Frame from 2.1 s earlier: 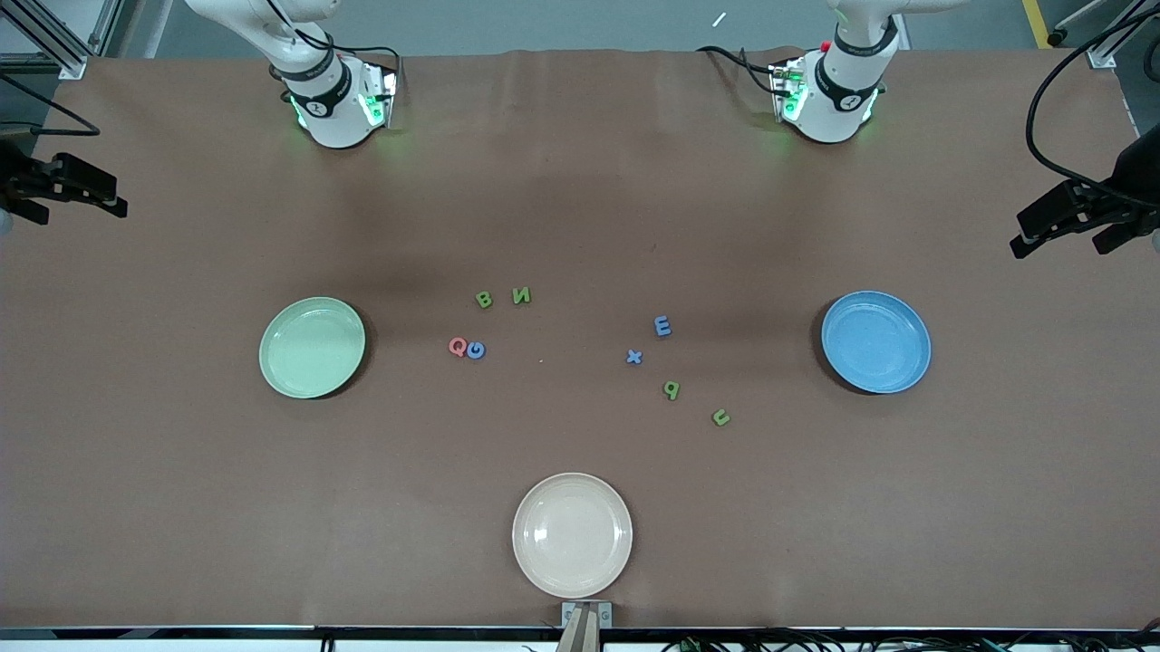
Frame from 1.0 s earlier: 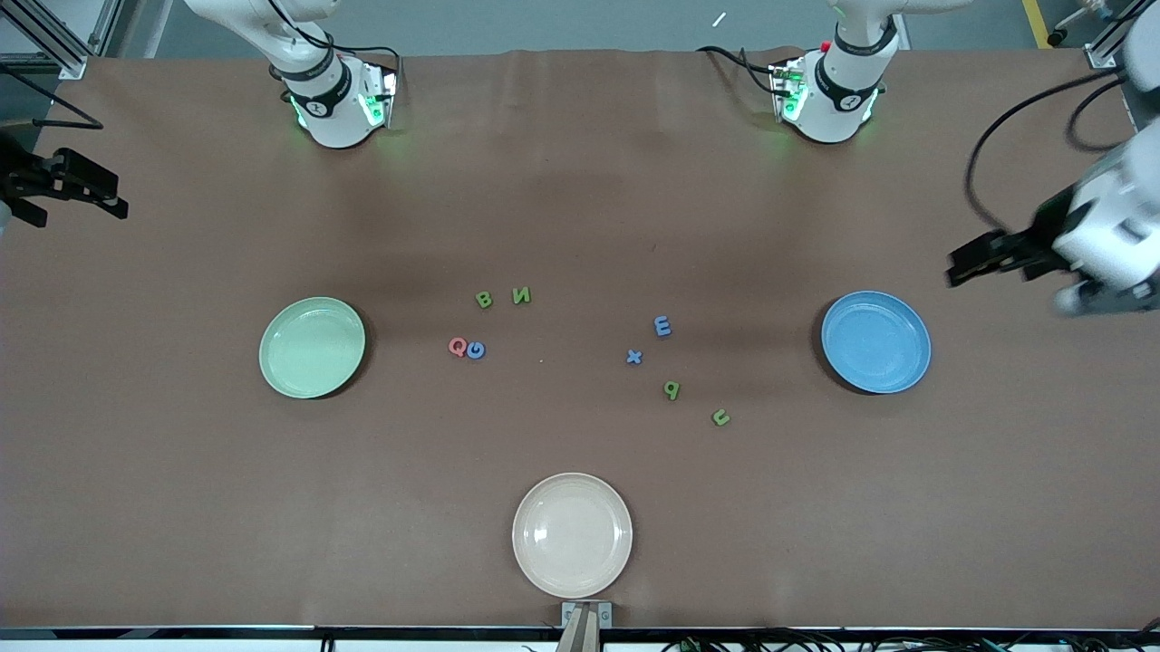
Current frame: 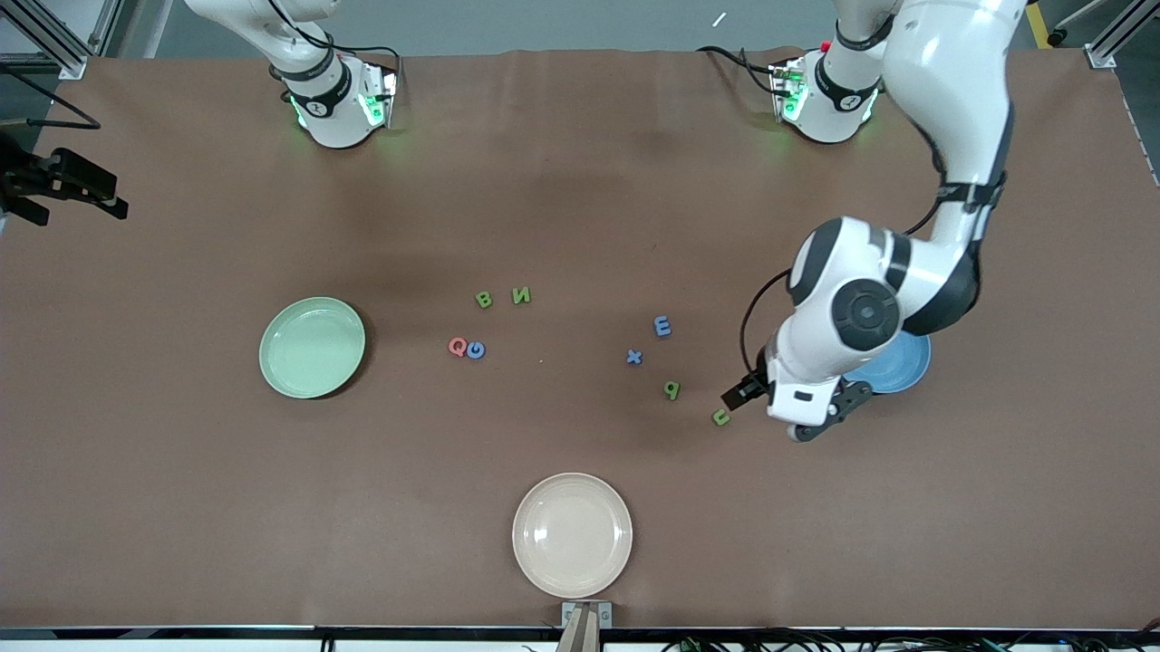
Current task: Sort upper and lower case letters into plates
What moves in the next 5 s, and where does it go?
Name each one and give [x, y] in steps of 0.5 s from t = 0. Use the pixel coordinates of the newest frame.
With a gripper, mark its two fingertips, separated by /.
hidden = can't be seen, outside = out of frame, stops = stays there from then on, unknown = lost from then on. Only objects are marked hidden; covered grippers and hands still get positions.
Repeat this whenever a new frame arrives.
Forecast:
robot's left gripper: [734, 399]/[777, 369] [719, 418]/[759, 391] [712, 422]/[750, 397] [711, 426]/[741, 406] [719, 423]/[731, 415] [722, 426]/[733, 418] [787, 387]/[800, 381] [854, 344]/[868, 342] [872, 341]/[886, 341] [884, 332]/[898, 332] [879, 332]/[893, 332]
robot's right gripper: [52, 220]/[125, 213] [56, 220]/[127, 213] [54, 219]/[125, 213] [54, 227]/[125, 221] [67, 278]/[133, 275] [132, 309]/[189, 314] [261, 326]/[306, 353] [351, 334]/[389, 364] [409, 346]/[434, 370] [426, 350]/[449, 372] [437, 349]/[460, 371]

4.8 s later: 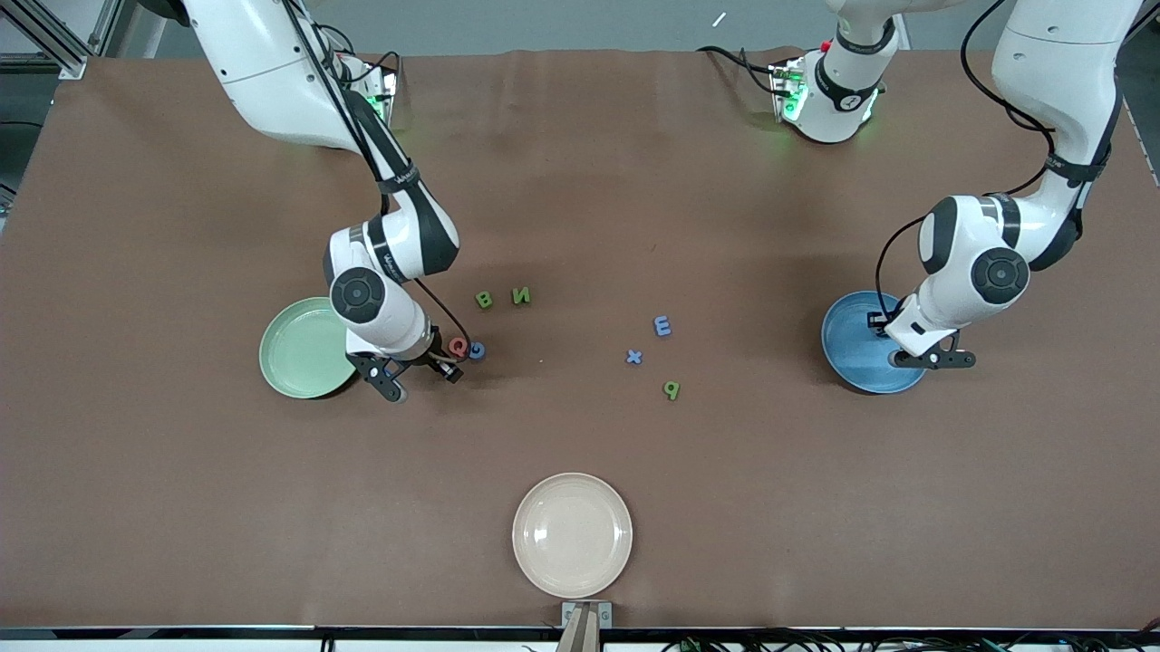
robot's left gripper: [880, 332]/[893, 332] [869, 333]/[898, 334] [825, 345]/[876, 348] [731, 367]/[781, 375] [663, 372]/[710, 378] [658, 377]/[694, 381] [656, 386]/[687, 390] [662, 391]/[679, 393] [672, 397]/[686, 399] [732, 394]/[747, 395] [822, 379]/[837, 381]
robot's right gripper: [432, 351]/[455, 373] [443, 345]/[466, 366] [444, 341]/[467, 362] [447, 342]/[467, 361] [450, 344]/[464, 356] [418, 353]/[433, 365] [324, 346]/[342, 355] [302, 331]/[318, 338] [305, 324]/[321, 330] [292, 324]/[331, 339] [353, 336]/[394, 357]

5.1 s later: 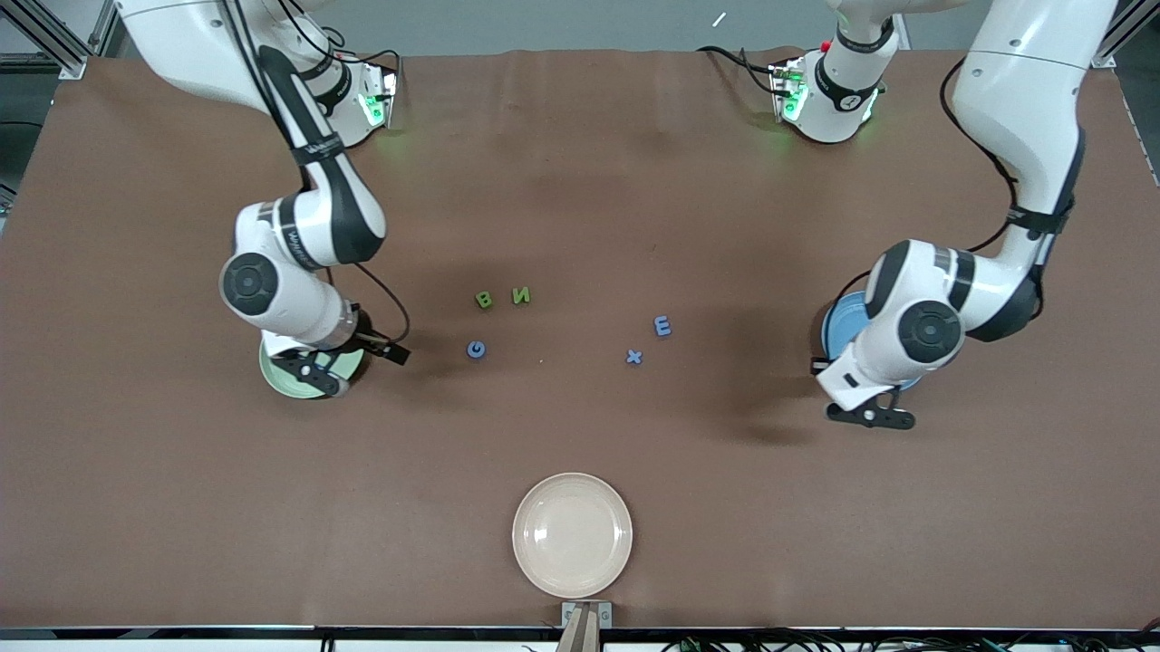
robot's left gripper: [829, 380]/[845, 381] [880, 378]/[895, 381] [880, 371]/[894, 375] [874, 372]/[904, 381] [818, 358]/[870, 364] [702, 339]/[749, 323] [660, 341]/[701, 321] [647, 335]/[685, 319] [650, 329]/[672, 320] [655, 330]/[667, 325] [725, 346]/[739, 341]
robot's right gripper: [360, 335]/[401, 356] [421, 336]/[458, 359] [453, 335]/[486, 359] [468, 343]/[492, 361] [473, 347]/[486, 356] [401, 346]/[417, 354] [332, 337]/[347, 343] [335, 329]/[350, 335] [326, 328]/[341, 334] [331, 329]/[347, 334] [319, 325]/[358, 339]

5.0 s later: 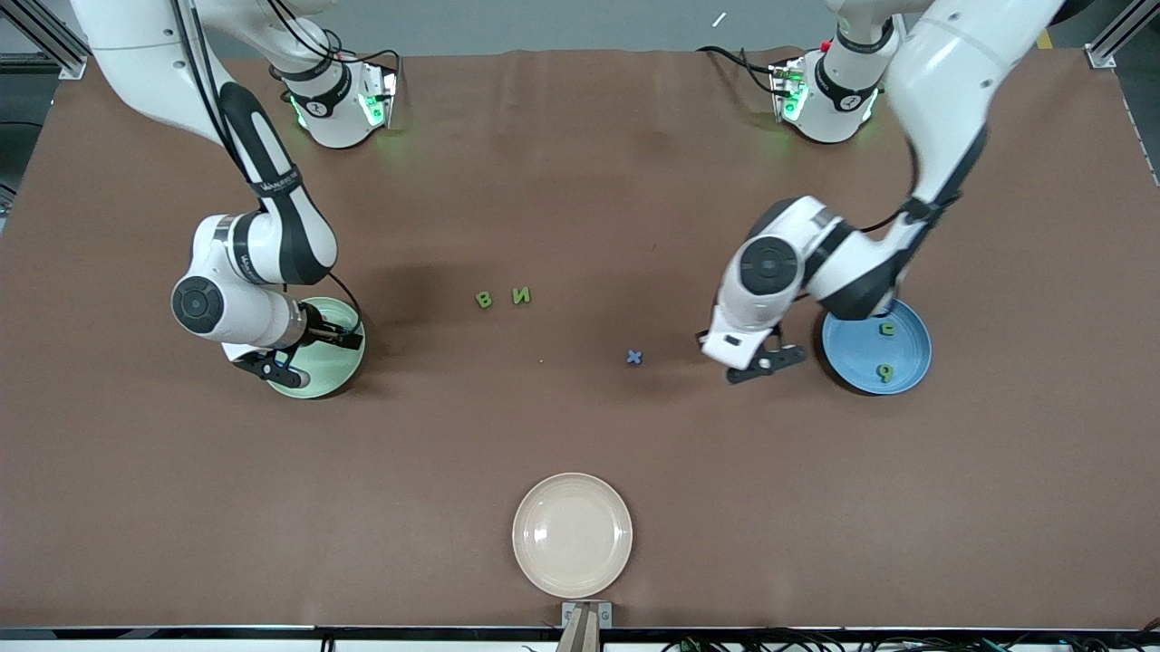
robot's left gripper: [721, 346]/[734, 341] [835, 339]/[850, 337] [867, 337]/[881, 337] [852, 325]/[865, 326] [850, 326]/[879, 327] [801, 339]/[851, 344] [695, 343]/[746, 345] [640, 350]/[689, 350] [615, 354]/[662, 354] [618, 362]/[650, 362] [623, 365]/[640, 365]
robot's right gripper: [319, 325]/[357, 339] [386, 314]/[426, 336] [451, 293]/[484, 321] [462, 287]/[491, 317] [473, 294]/[493, 315] [477, 294]/[495, 312] [478, 297]/[490, 308] [420, 321]/[433, 332] [321, 346]/[336, 354] [284, 346]/[299, 352] [294, 345]/[308, 350]

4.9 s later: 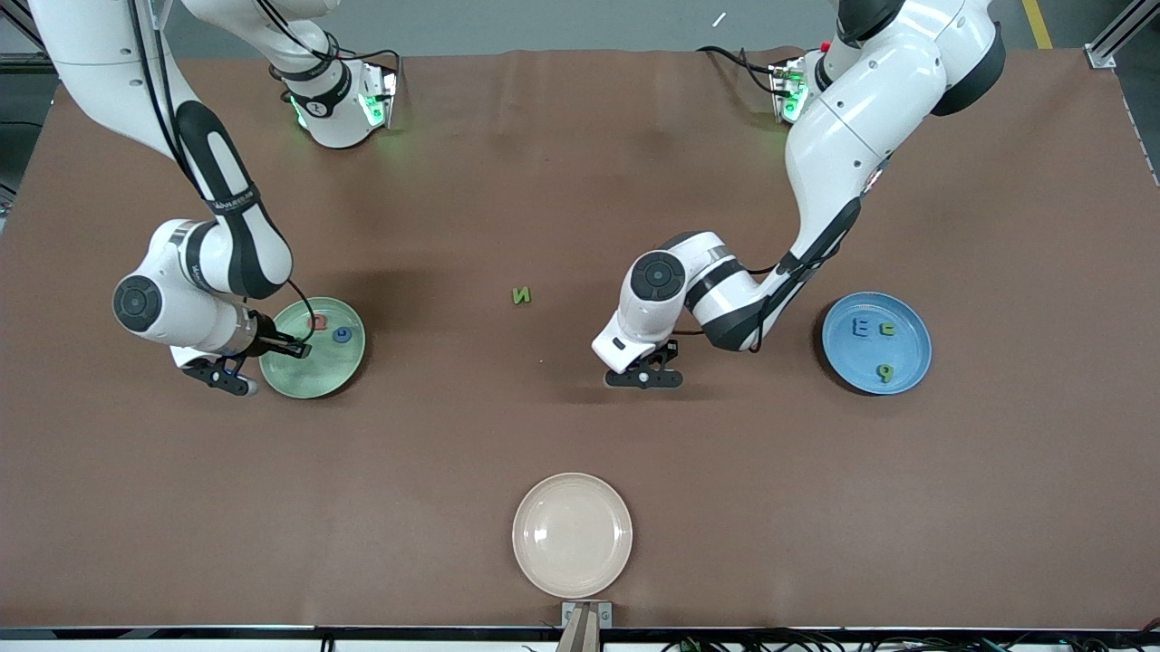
robot's left gripper: [623, 364]/[641, 365] [627, 367]/[641, 367] [677, 381]/[691, 379] [790, 362]/[805, 361] [866, 358]/[881, 359] [873, 362]/[887, 364] [871, 365]/[893, 368] [876, 376]/[928, 382] [888, 383]/[943, 387] [887, 379]/[941, 383] [863, 374]/[915, 375]
robot's right gripper: [292, 345]/[307, 350] [294, 345]/[310, 351] [300, 338]/[339, 356] [374, 322]/[412, 346] [452, 298]/[493, 318] [484, 298]/[529, 303] [494, 312]/[538, 312] [505, 304]/[549, 300] [507, 294]/[551, 290] [507, 297]/[547, 293] [519, 298]/[535, 297]

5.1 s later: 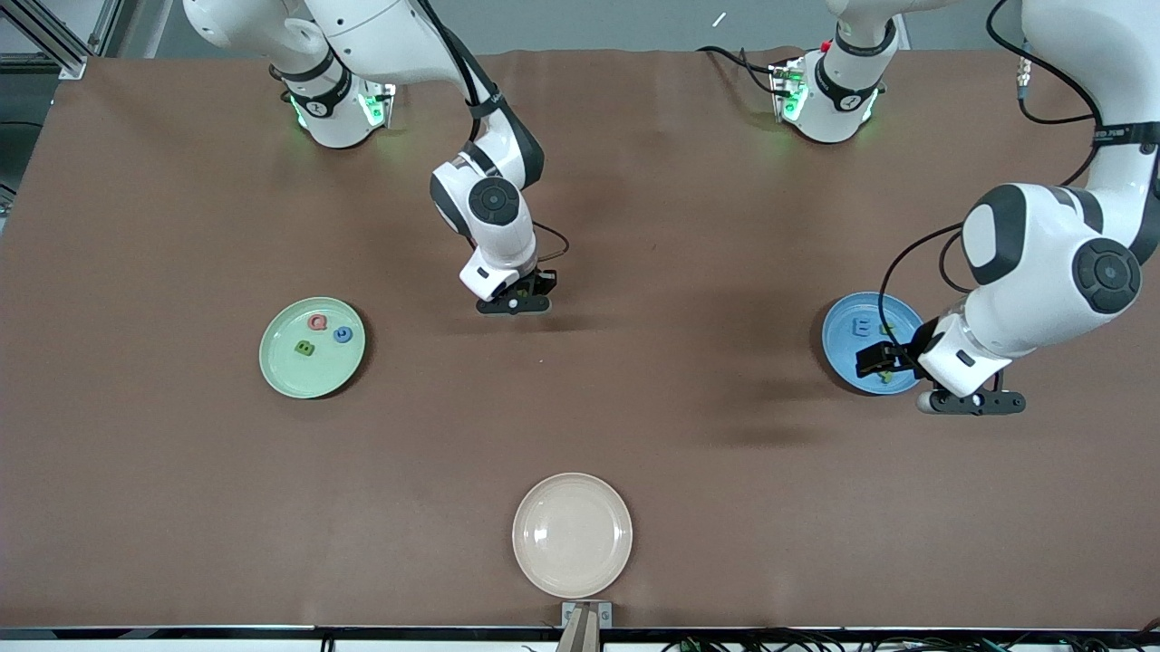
robot's left gripper: [861, 373]/[913, 374] [883, 367]/[941, 366] [985, 298]/[1053, 300] [1022, 234]/[1097, 238] [1033, 223]/[1110, 227] [1028, 230]/[1107, 233] [1017, 249]/[1096, 251] stops
robot's right gripper: [519, 299]/[534, 298] [470, 310]/[487, 312] [366, 345]/[384, 345] [291, 359]/[309, 357] [298, 361]/[314, 358] [307, 358]/[323, 356] [313, 356]/[329, 354] [296, 362]/[337, 357] [255, 371]/[307, 365] [158, 357]/[215, 354] [70, 341]/[133, 339]

